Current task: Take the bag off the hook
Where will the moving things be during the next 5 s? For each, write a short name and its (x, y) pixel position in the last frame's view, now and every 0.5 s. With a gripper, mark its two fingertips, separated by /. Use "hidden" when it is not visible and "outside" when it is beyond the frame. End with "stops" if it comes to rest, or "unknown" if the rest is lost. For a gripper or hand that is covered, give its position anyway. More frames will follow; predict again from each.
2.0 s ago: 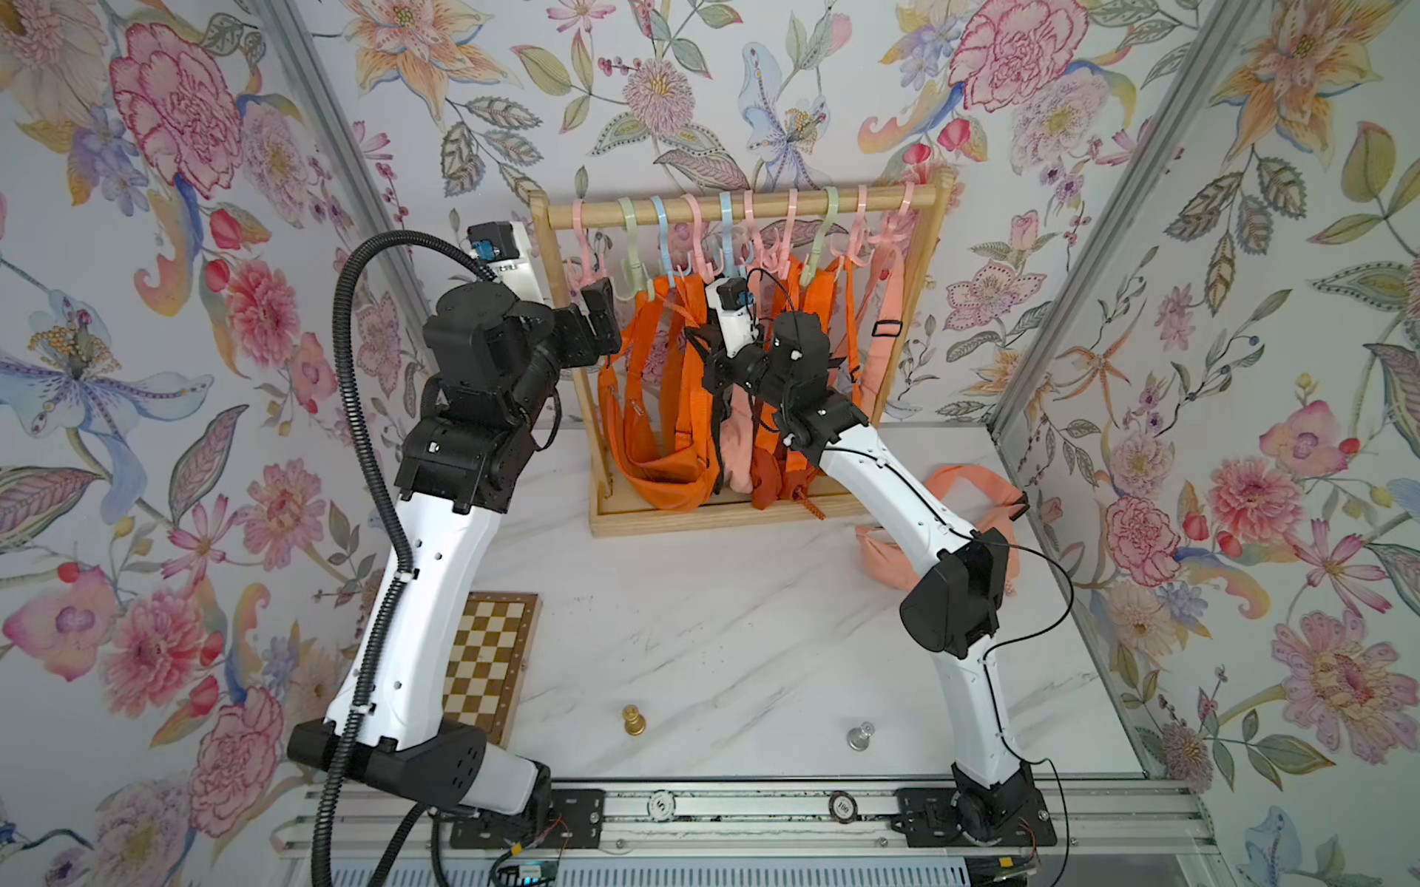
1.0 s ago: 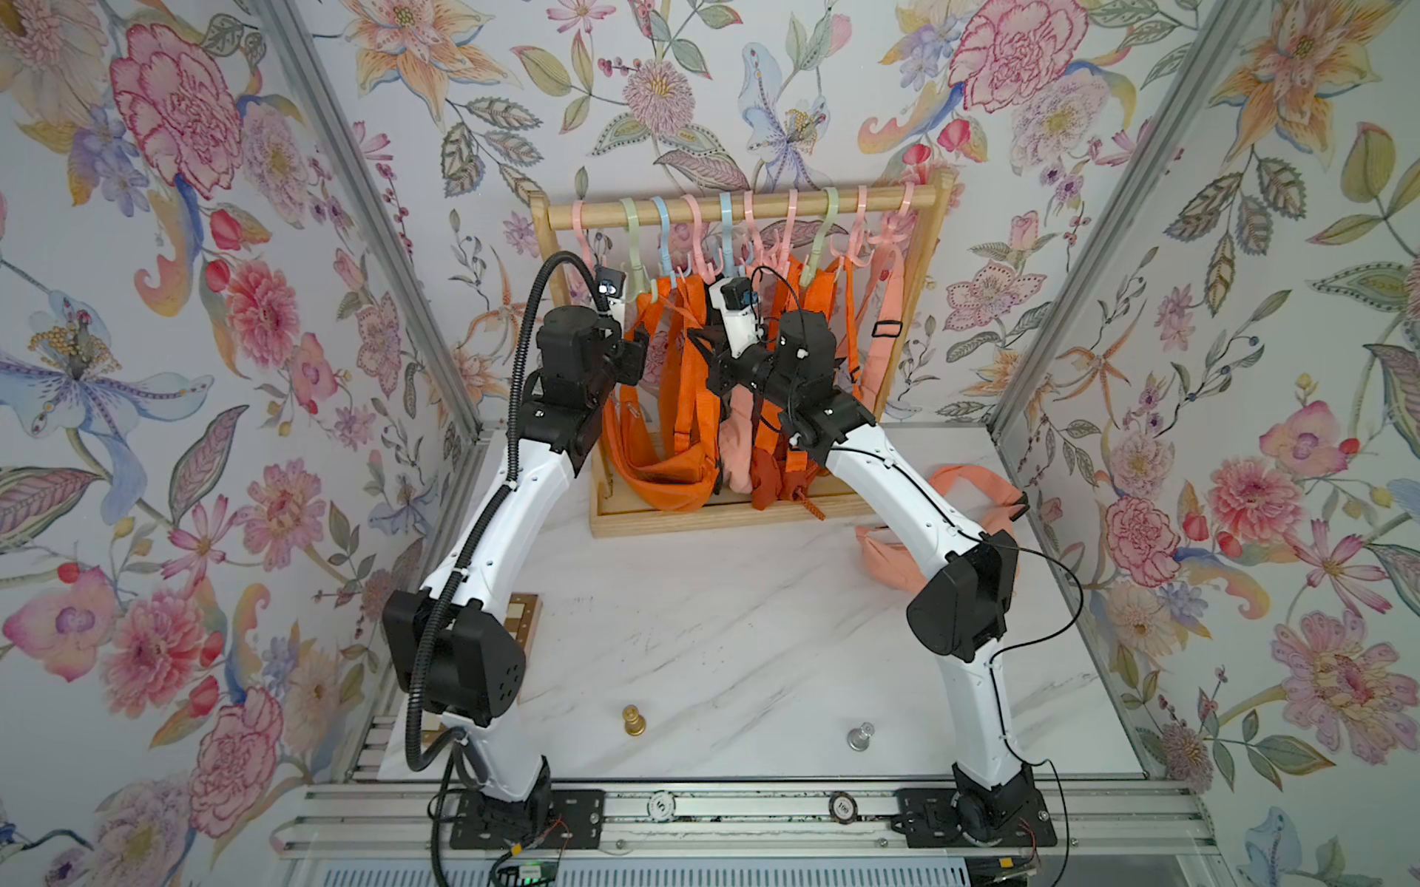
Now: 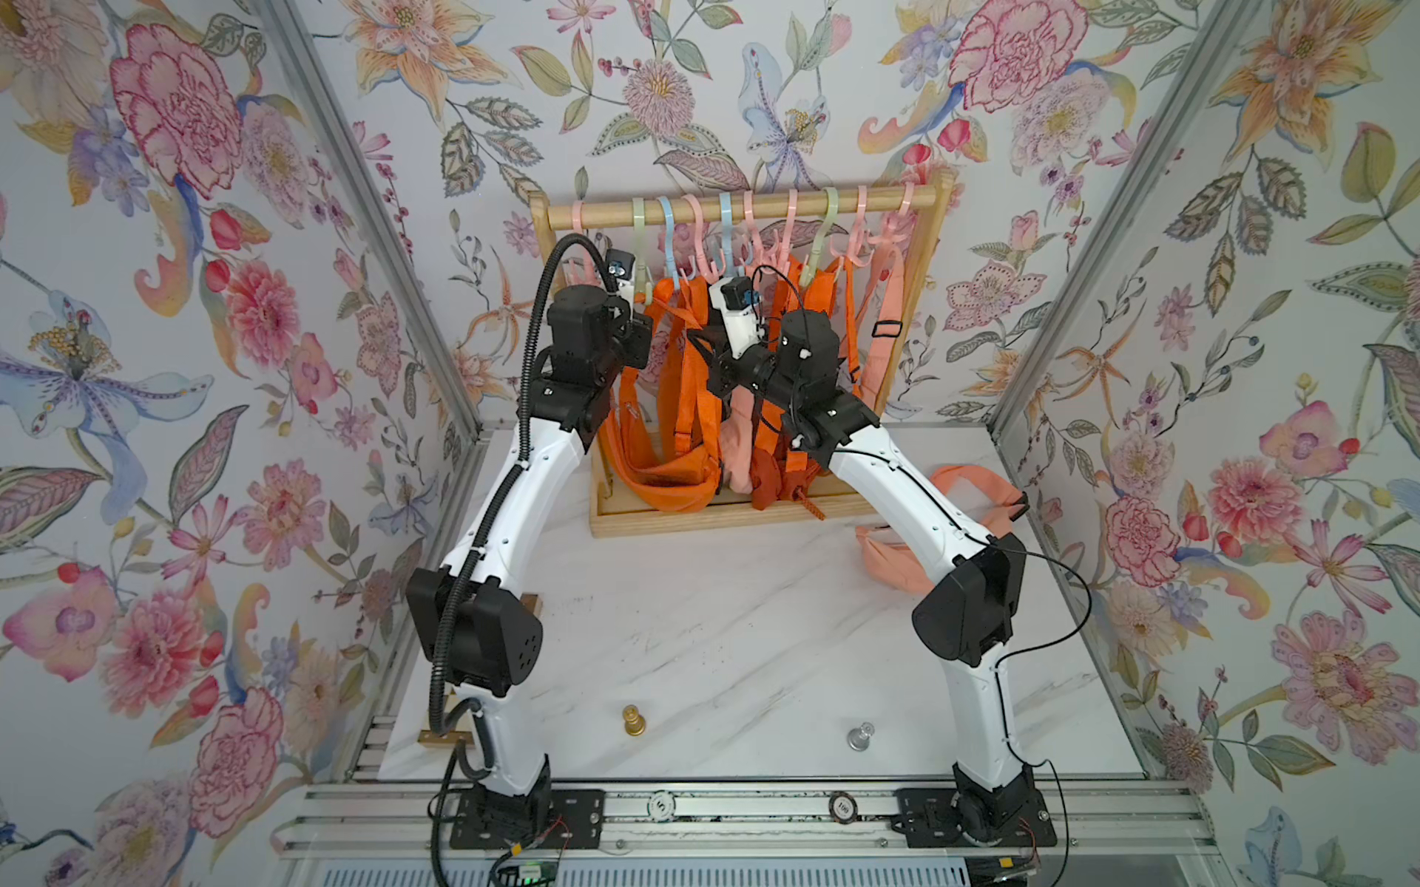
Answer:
robot's left gripper: (628, 305)/(629, 306) (619, 287)/(620, 287) (632, 288)/(638, 289) (646, 292)/(651, 293) (643, 292)/(648, 293) (636, 288)/(651, 289) (645, 300)/(647, 300) (621, 279)/(632, 279) (610, 310)/(654, 311) (593, 334)/(650, 338) (579, 328)/(641, 331)
robot's right gripper: (689, 330)/(690, 330) (681, 289)/(682, 289) (661, 293)/(662, 292) (667, 273)/(668, 272) (692, 265)/(693, 264) (662, 282)/(663, 282) (695, 277)/(695, 277) (676, 300)/(676, 299) (675, 304)/(675, 304) (687, 300)/(687, 299) (689, 297)/(690, 296)

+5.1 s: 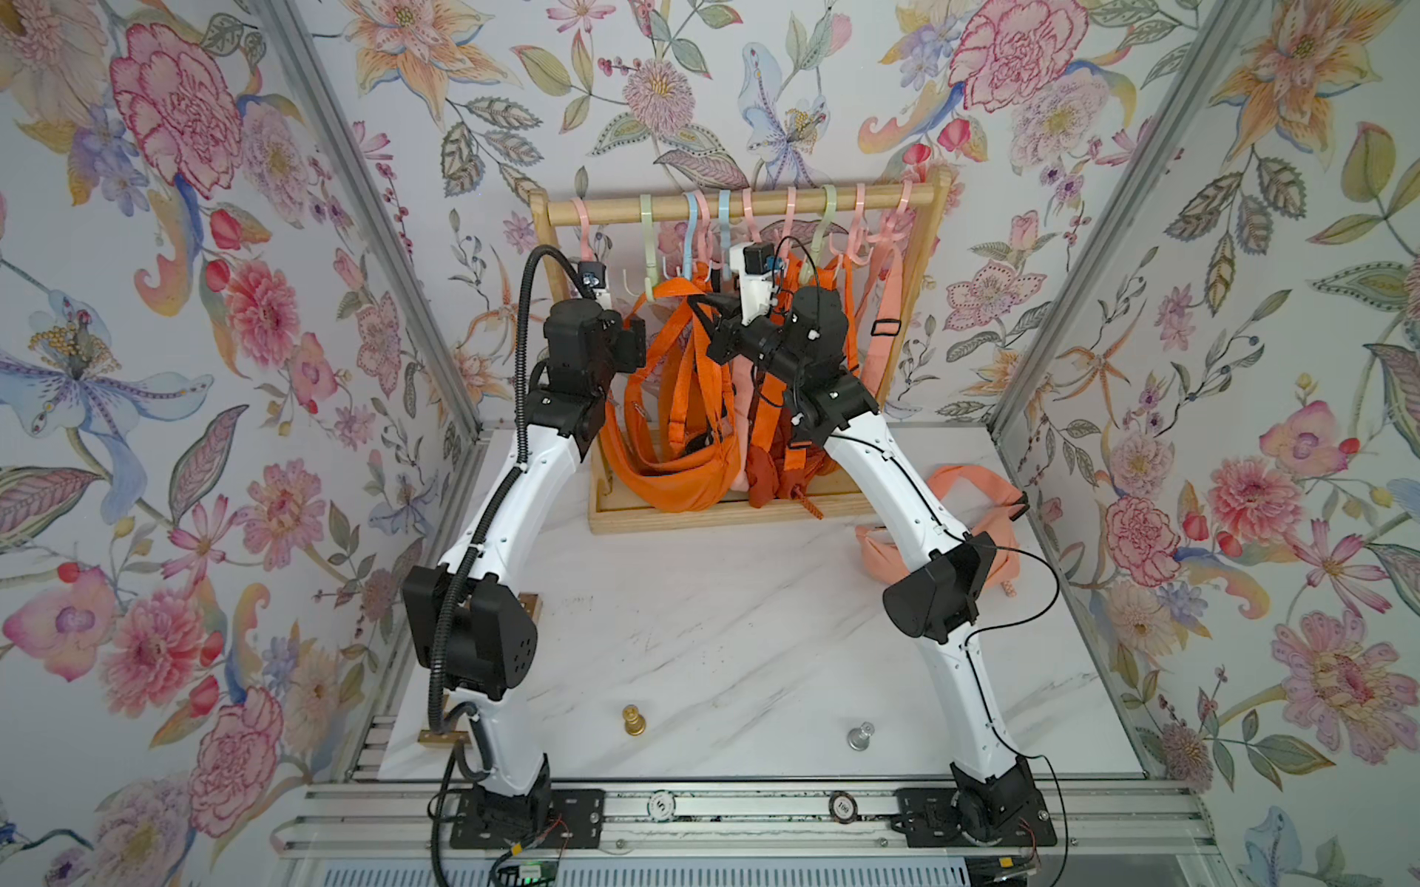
orange crossbody bag: (672, 430) (668, 428) (661, 418) (663, 404) (671, 405) (669, 402) (691, 416) (688, 430) (780, 464) (894, 538) (996, 565)
robot's left gripper: (582, 315)/(632, 318) (605, 310)/(606, 310) (597, 267)/(597, 267) (638, 257)/(639, 257) (656, 278)/(657, 278) (644, 257)/(645, 257) (646, 285)/(647, 285) (615, 329)/(616, 329) (702, 368)/(703, 368) (857, 448)/(858, 449) (942, 506)/(943, 507)
robot's right gripper: (690, 296)/(691, 296) (681, 300)/(682, 299) (665, 303)/(666, 302) (669, 292)/(669, 292) (695, 282)/(695, 282) (699, 269)/(700, 269) (725, 245)/(726, 245) (716, 313)/(717, 312) (800, 329)/(801, 328) (964, 400)/(965, 399) (1048, 441)/(1050, 441)

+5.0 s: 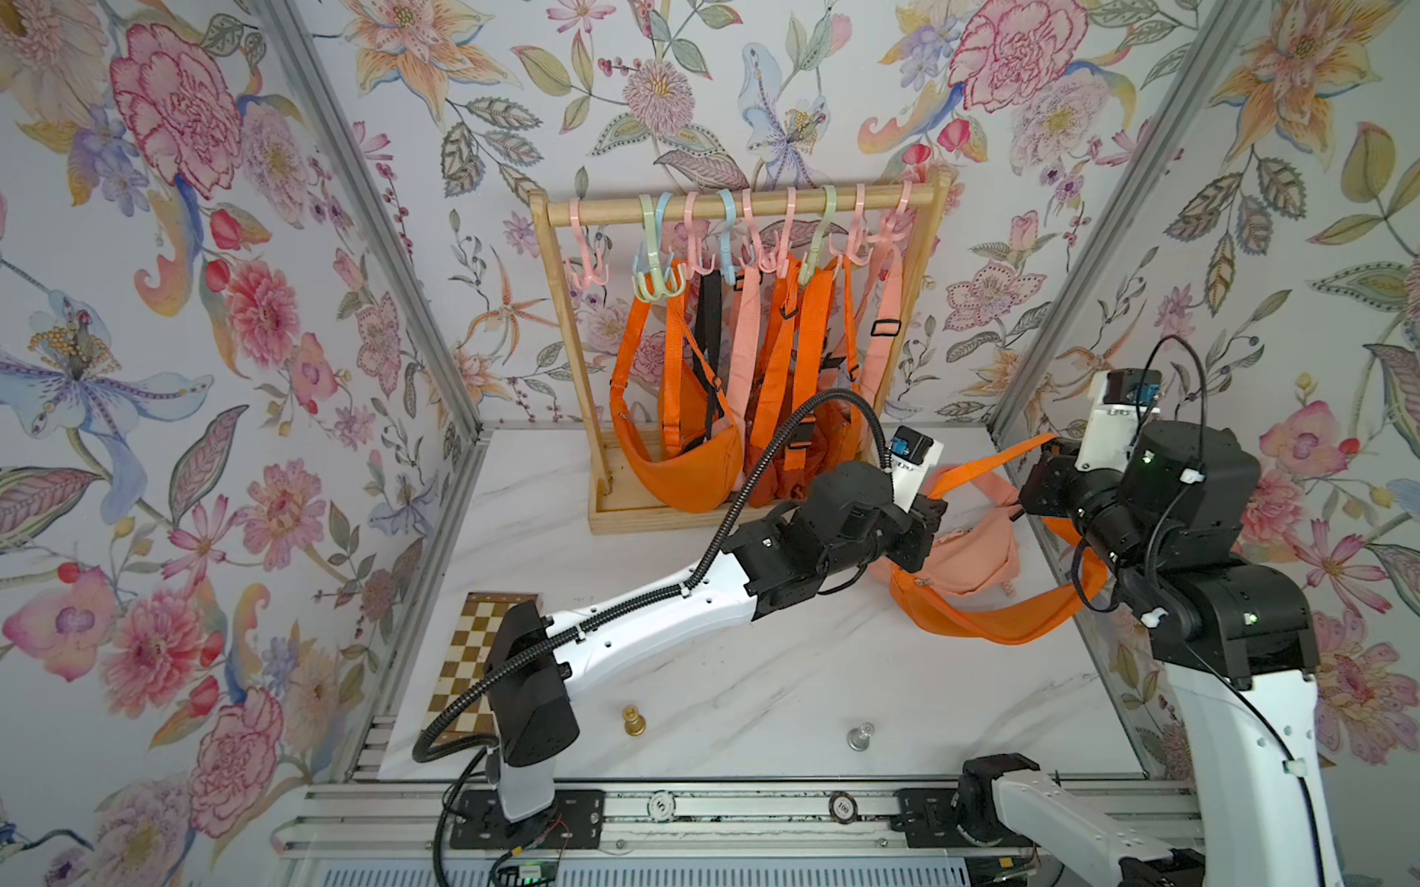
orange crossbody bag: (996, 565) (1025, 599) (998, 561) (1023, 591) (1031, 617) (970, 611) (956, 609) stops
robot's left gripper: (942, 506)/(943, 507) (999, 514)/(1000, 514) (975, 523)/(976, 524) (1008, 543)/(1009, 543) (1014, 543)/(1015, 544) (931, 509)/(932, 509) (901, 520)/(918, 522) (872, 503)/(915, 508) (850, 458)/(887, 465) (709, 407)/(766, 413) (584, 417)/(646, 406)
robot's right gripper: (1048, 441)/(1050, 441) (1094, 448)/(1096, 448) (1047, 460)/(1048, 460) (1097, 461)/(1098, 461) (1103, 465)/(1104, 466) (1011, 475)/(1012, 476) (989, 487)/(1000, 492) (990, 454)/(1031, 474) (949, 418)/(983, 425) (761, 401)/(790, 387) (681, 381)/(714, 357)

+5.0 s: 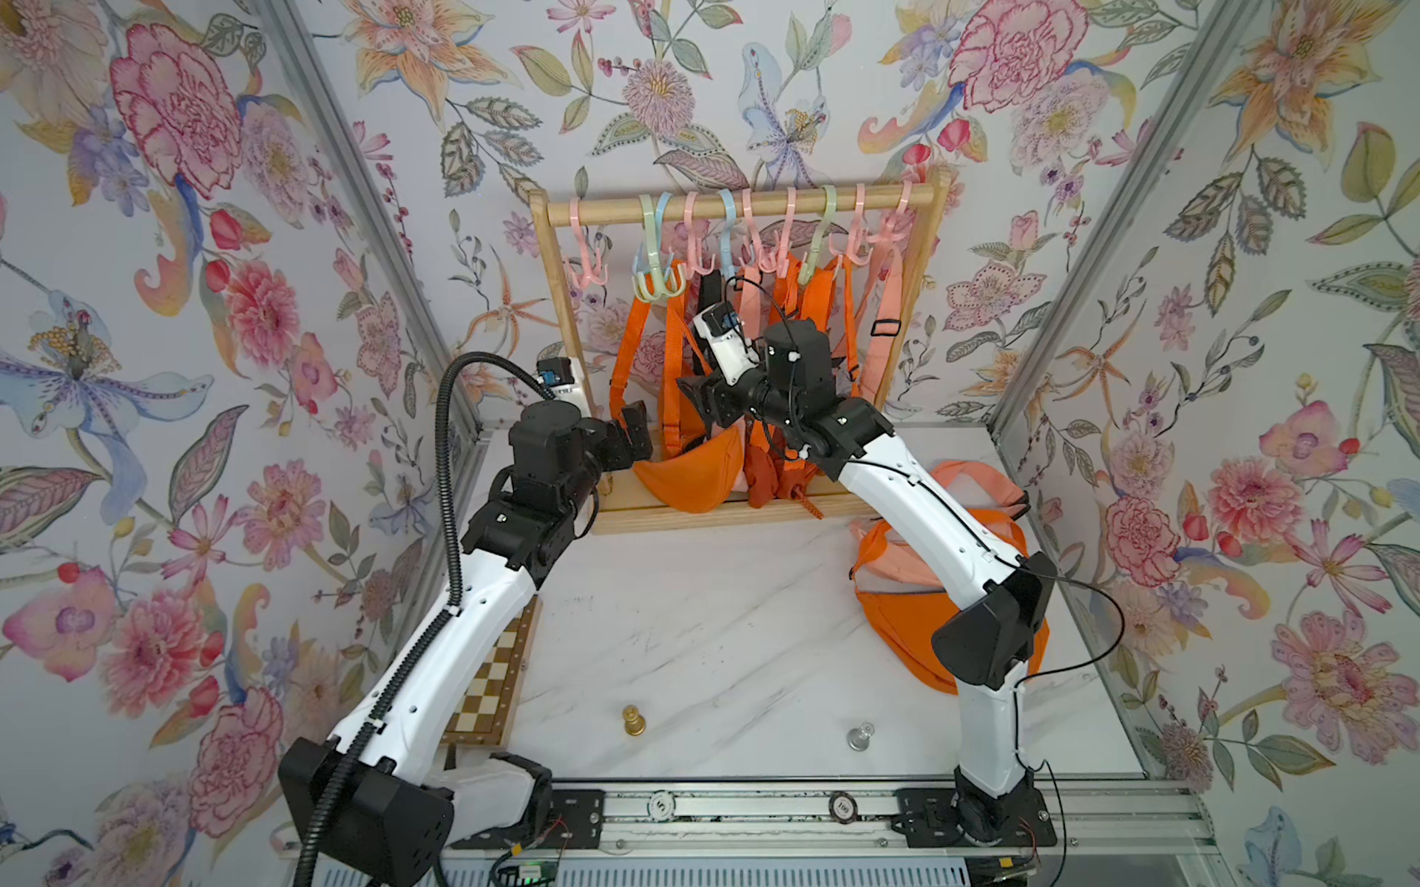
orange crossbody bag: (679, 435) (679, 435) (679, 435) (679, 435) (679, 434) (677, 431) (680, 430) (691, 430) (701, 430) stops
green plastic hook: (657, 255) (657, 255) (657, 255) (659, 253) (650, 253) (625, 253) (607, 253) stops
robot's left gripper: (581, 417)/(643, 406) (590, 371)/(643, 362) (605, 289)/(658, 279) (610, 261)/(665, 247) (594, 281)/(647, 270) (522, 286)/(588, 276) (509, 286)/(585, 273) (577, 304)/(650, 297) (569, 371)/(629, 367) (600, 325)/(661, 332) (634, 305)/(646, 308)
robot's right gripper: (679, 381)/(712, 356) (705, 350)/(727, 336) (706, 339)/(712, 336) (712, 338)/(717, 336) (715, 348)/(720, 346) (723, 352)/(729, 350) (728, 351)/(733, 349) (726, 355)/(730, 353) (750, 339)/(753, 338) (759, 328)/(762, 327) (760, 330)/(763, 328)

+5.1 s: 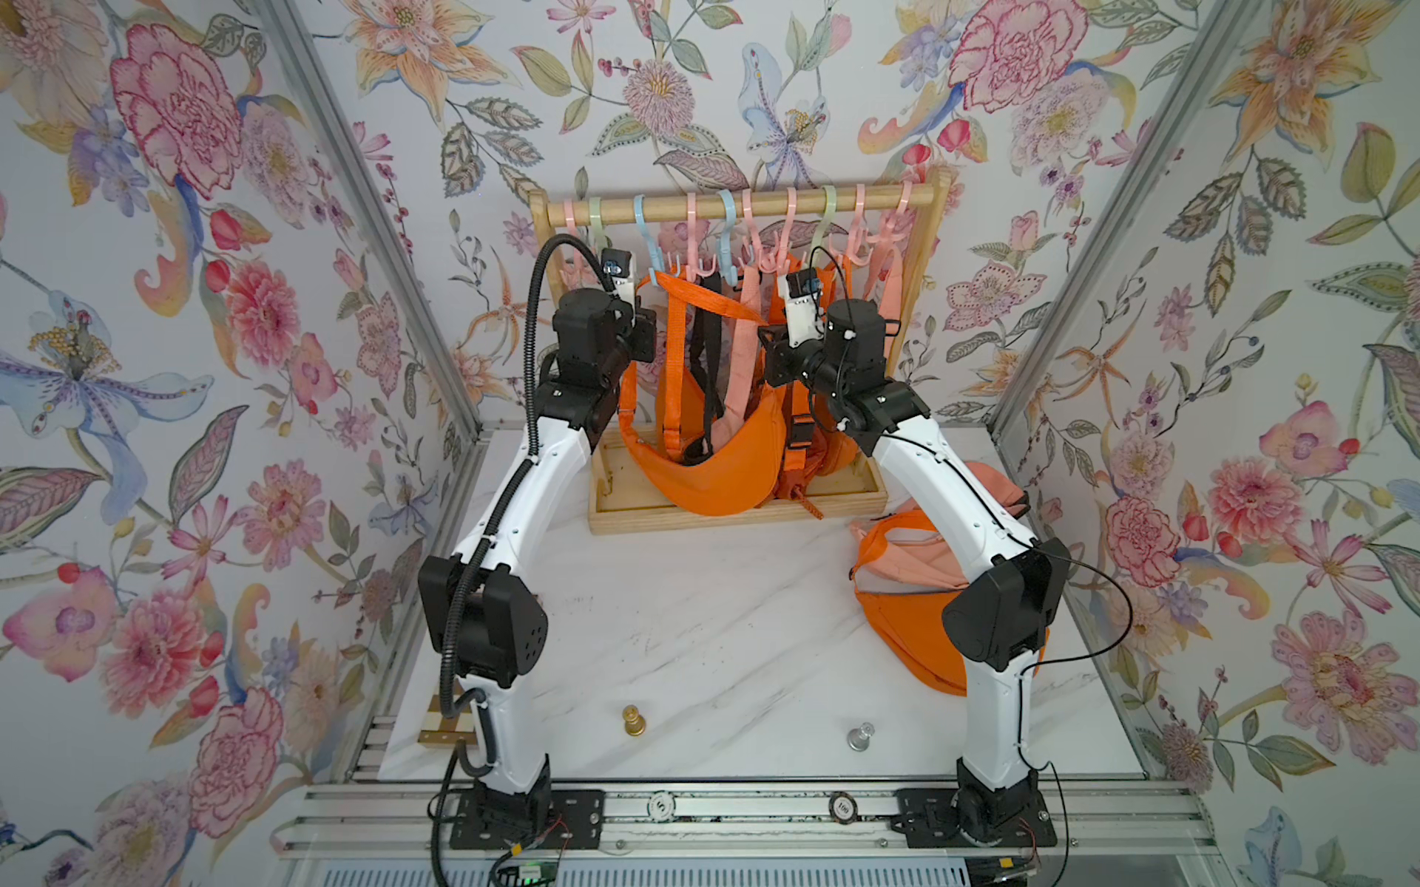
orange crossbody bag: (708, 430) (696, 406) (706, 404) (759, 467) (855, 534) (976, 581) (959, 576) (845, 563) (793, 568) (795, 581) (792, 593)
robot's left gripper: (640, 300)/(641, 300) (650, 267)/(651, 267) (657, 275)/(658, 275) (684, 343)/(685, 343) (820, 415)/(821, 416) (944, 489)/(945, 489) (957, 514)/(958, 515) (806, 440)/(807, 440) (730, 476)/(731, 476) (741, 485)/(742, 485) (710, 476)/(710, 476)
robot's right gripper: (760, 330)/(763, 328) (741, 320)/(744, 319) (735, 327)/(738, 326) (827, 384)/(831, 382) (1006, 421)/(1010, 421) (1128, 476)/(1131, 478) (1121, 493)/(1124, 494) (913, 495)/(915, 495) (862, 505)/(864, 506) (863, 500)/(865, 501) (833, 505)/(834, 505)

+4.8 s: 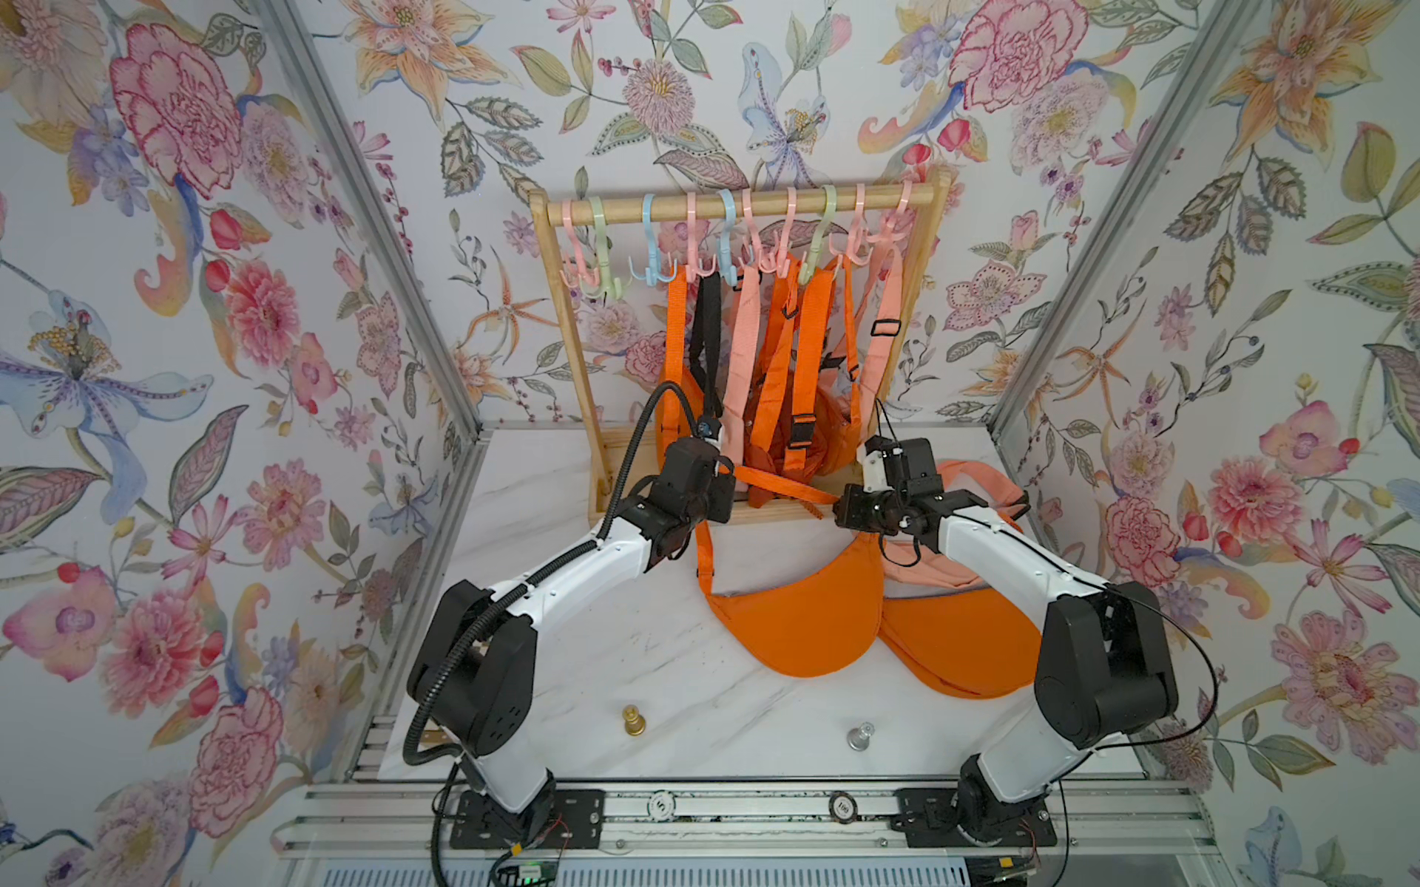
orange crossbody bag: (796, 590) (782, 599) (770, 608) (769, 602) (767, 589) (764, 575) (769, 561) stops
robot's left gripper: (717, 478)/(717, 478) (732, 495)/(733, 495) (705, 490)/(742, 496) (699, 502)/(749, 504) (621, 494)/(674, 485) (541, 484)/(597, 462) (551, 498)/(605, 477) (573, 453)/(629, 439) (637, 368)/(692, 372) (670, 339)/(690, 341) (731, 367)/(737, 368)
robot's right gripper: (837, 508)/(839, 509) (852, 509)/(855, 510) (843, 517)/(864, 521) (801, 558)/(809, 556) (753, 672)/(760, 664) (743, 705)/(750, 697) (758, 620)/(766, 615) (753, 516)/(763, 511) (739, 368)/(764, 365) (726, 343)/(749, 340) (715, 329)/(747, 321)

